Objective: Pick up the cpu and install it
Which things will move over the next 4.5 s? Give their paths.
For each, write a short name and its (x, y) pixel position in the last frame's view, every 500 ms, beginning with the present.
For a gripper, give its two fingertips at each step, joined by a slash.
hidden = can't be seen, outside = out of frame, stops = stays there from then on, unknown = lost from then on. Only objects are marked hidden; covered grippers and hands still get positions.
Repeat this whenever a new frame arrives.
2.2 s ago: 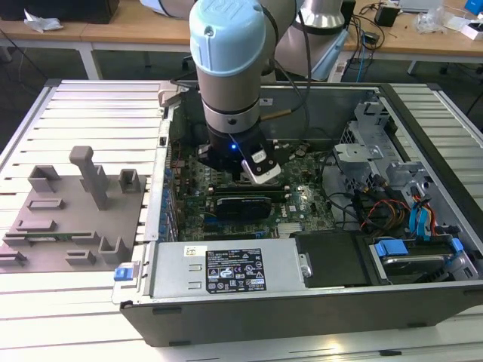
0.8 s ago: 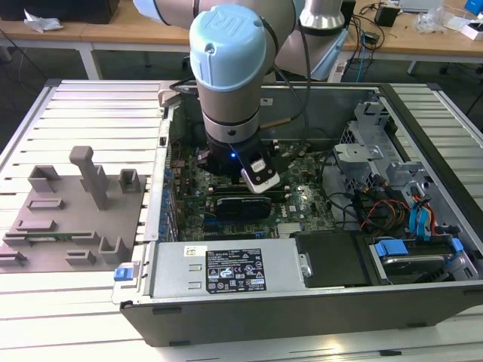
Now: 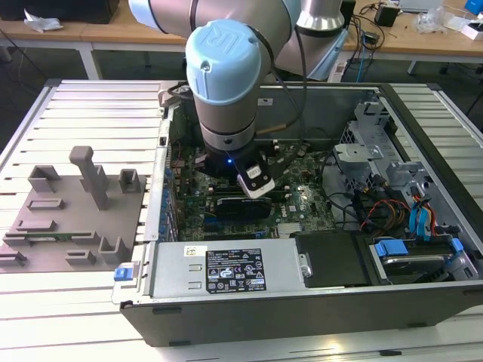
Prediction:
gripper: (234, 183)/(233, 183) (234, 184)/(233, 184) (234, 183)/(233, 183) (234, 178)/(234, 178) (236, 173)/(235, 173) (241, 177)/(240, 177) (248, 174)/(248, 174) (255, 167)/(255, 167) stops

